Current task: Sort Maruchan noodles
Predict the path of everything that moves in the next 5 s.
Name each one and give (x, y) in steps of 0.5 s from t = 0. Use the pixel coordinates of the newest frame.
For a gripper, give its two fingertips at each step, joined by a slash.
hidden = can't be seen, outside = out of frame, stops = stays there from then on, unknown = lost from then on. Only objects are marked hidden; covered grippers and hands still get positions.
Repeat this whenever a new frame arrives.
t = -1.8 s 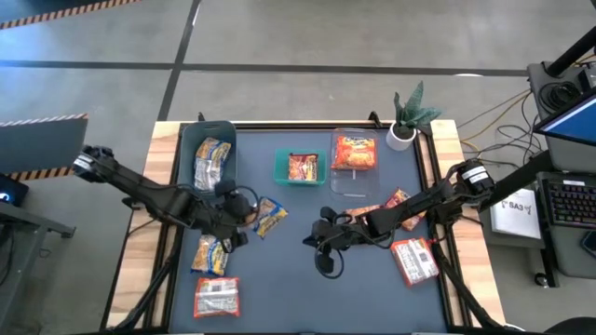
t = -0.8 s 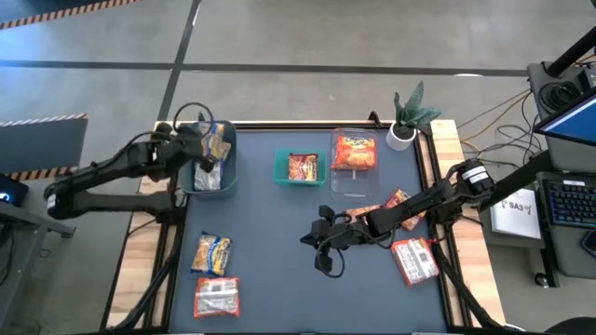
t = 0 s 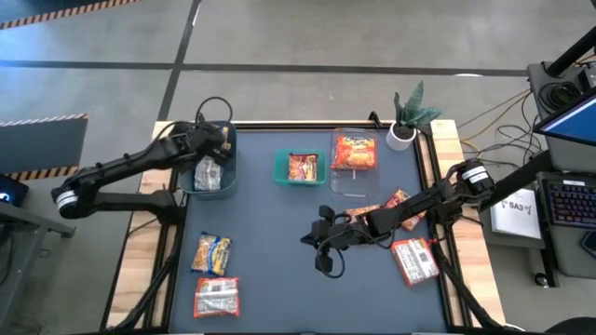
robot's left gripper: (209, 137)/(209, 137) (206, 135)/(209, 137) (214, 146)/(217, 149) (208, 146)/(208, 146) (216, 152)/(216, 152) (210, 142)/(210, 142) (214, 150)/(214, 150) (225, 144)/(225, 144) (219, 181)/(219, 181) (208, 169)/(209, 169) (202, 166)/(212, 169)
robot's right gripper: (301, 241)/(301, 241) (296, 229)/(296, 229) (291, 205)/(291, 204) (291, 193)/(291, 193) (292, 191)/(292, 191) (292, 191)/(292, 191) (292, 191)/(292, 191) (292, 164)/(292, 164) (304, 103)/(304, 103) (302, 109)/(302, 109) (306, 93)/(306, 93)

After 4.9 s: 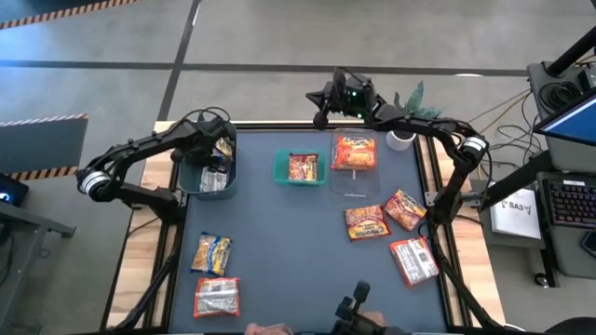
robot's left gripper: (203, 168)/(211, 170) (199, 165)/(207, 167) (204, 171)/(212, 172) (203, 170)/(211, 172) (206, 161)/(213, 162) (239, 127)/(242, 131) (254, 144)/(256, 149) (256, 148)/(257, 153) (257, 150)/(258, 155) (263, 158)/(263, 164) (263, 158)/(263, 164)
robot's right gripper: (306, 96)/(306, 96) (304, 100)/(304, 100) (310, 74)/(310, 74) (311, 47)/(311, 47) (300, 70)/(300, 70) (283, 147)/(283, 147) (289, 204)/(289, 204) (304, 224)/(304, 224) (326, 238)/(326, 238) (359, 242)/(359, 242) (380, 223)/(380, 223)

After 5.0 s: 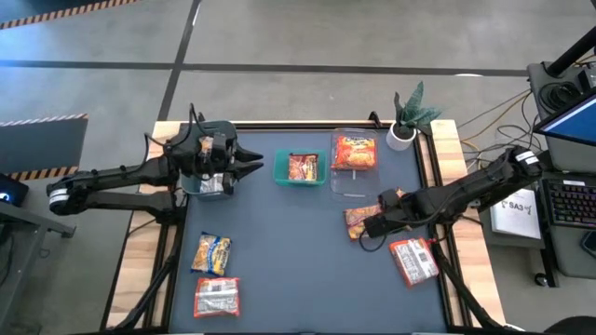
red and yellow noodle packet: (367, 221) (367, 221) (359, 223) (347, 226) (346, 226) (328, 232) (316, 235) stops
robot's left gripper: (263, 158)/(263, 164) (263, 156)/(263, 162) (264, 157)/(264, 163) (275, 162)/(275, 168) (295, 195)/(295, 199) (302, 224)/(302, 227) (299, 235)/(299, 238) stops
robot's right gripper: (380, 223)/(380, 223) (377, 217)/(385, 215) (371, 223)/(378, 221) (348, 224)/(348, 223) (363, 221)/(363, 221) (342, 230)/(342, 230) (343, 233)/(343, 233) (339, 234)/(344, 231) (336, 233)/(344, 227) (334, 232)/(342, 226) (328, 238)/(336, 231)

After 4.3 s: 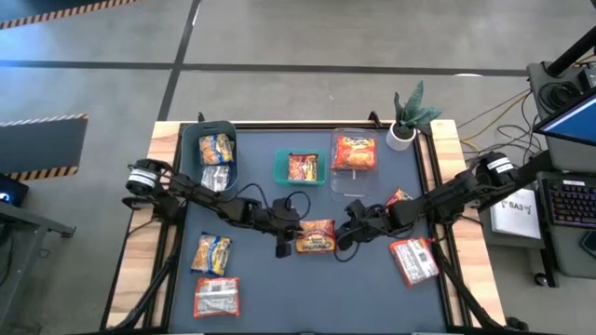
red and yellow noodle packet: (316, 235) (315, 236) (314, 236) (313, 236) (311, 219) (308, 199) (305, 181) (302, 175) (299, 169) (297, 166) (295, 166)
robot's left gripper: (302, 232)/(303, 235) (301, 232)/(301, 235) (299, 234)/(299, 237) (299, 235)/(299, 238) (300, 230)/(300, 233) (293, 209)/(293, 212) (271, 181)/(272, 184) (264, 174)/(265, 177) stops
robot's right gripper: (334, 232)/(342, 226) (330, 236)/(338, 230) (323, 240)/(330, 233) (319, 237)/(325, 232) (321, 234)/(323, 233) (319, 219)/(320, 218) (314, 175)/(315, 174) (304, 160)/(305, 159) (297, 163)/(299, 162) (294, 163)/(297, 162) (281, 163)/(288, 158)

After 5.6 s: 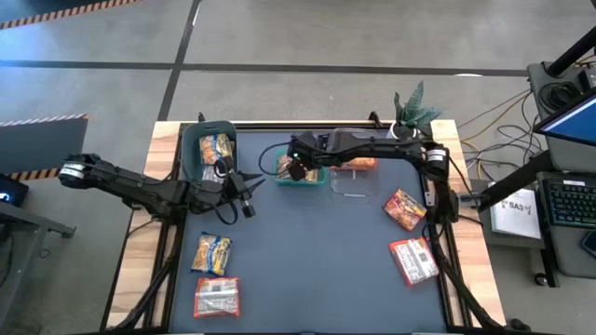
robot's left gripper: (263, 175)/(264, 178) (263, 175)/(264, 178) (263, 177)/(264, 180) (271, 173)/(272, 176) (268, 138)/(270, 141) (272, 146)/(273, 148) (283, 200)/(283, 202) (282, 209)/(282, 212) (279, 209)/(279, 211) (262, 234)/(263, 236) (236, 240)/(238, 241)
robot's right gripper: (308, 158)/(308, 158) (293, 159)/(294, 159) (307, 173)/(307, 173) (309, 189)/(309, 189) (323, 151)/(323, 151) (328, 139)/(328, 139) (323, 196)/(323, 196) (347, 217)/(347, 217) (350, 220)/(350, 220) (339, 220)/(339, 220) (336, 208)/(336, 208)

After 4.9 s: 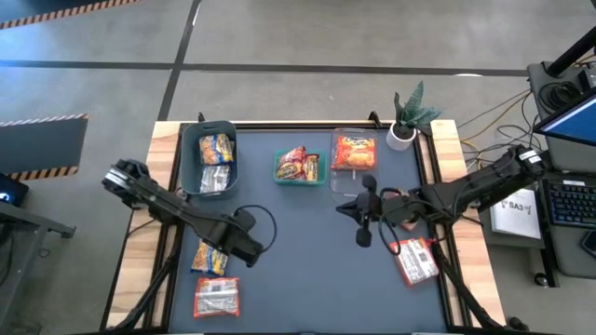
blue and yellow noodle packet: (211, 254) (211, 254) (211, 255) (212, 256) (220, 247) (238, 204) (221, 158) (217, 166) stops
robot's left gripper: (240, 238)/(242, 240) (223, 241)/(230, 245) (219, 250)/(230, 255) (224, 254)/(228, 257) (233, 251)/(233, 251) (251, 203)/(251, 203) (228, 146)/(228, 146) (214, 148)/(214, 148) (213, 153)/(217, 156) (222, 143)/(230, 151) (247, 147)/(247, 148)
robot's right gripper: (336, 210)/(336, 210) (335, 199)/(335, 199) (335, 197)/(335, 197) (334, 195)/(334, 195) (334, 195)/(334, 195) (334, 199)/(334, 199) stops

